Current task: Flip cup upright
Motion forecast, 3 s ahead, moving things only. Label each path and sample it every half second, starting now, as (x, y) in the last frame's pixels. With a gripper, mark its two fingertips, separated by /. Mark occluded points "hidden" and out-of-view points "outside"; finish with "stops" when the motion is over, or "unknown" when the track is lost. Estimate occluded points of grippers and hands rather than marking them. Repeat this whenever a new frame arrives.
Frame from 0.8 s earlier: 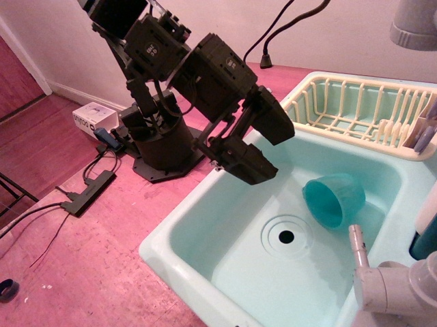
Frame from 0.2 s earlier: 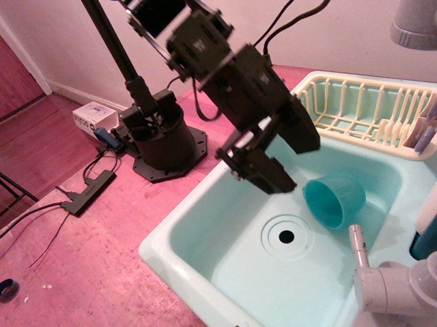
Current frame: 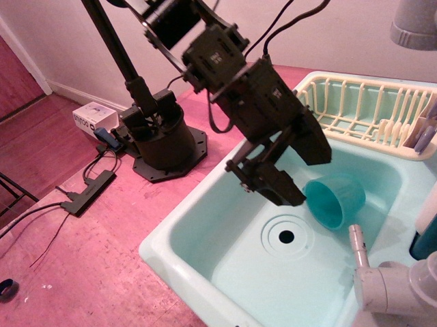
teal plastic cup: (334, 200) (335, 201) (341, 196) (342, 220) (324, 225) (271, 251) (240, 266)
black robot gripper: (294, 204)/(320, 162) (310, 196)/(339, 161) (338, 185)/(370, 153) (340, 228)/(377, 205) (324, 237)/(358, 215) (272, 260)/(295, 233) (242, 274)/(257, 244)

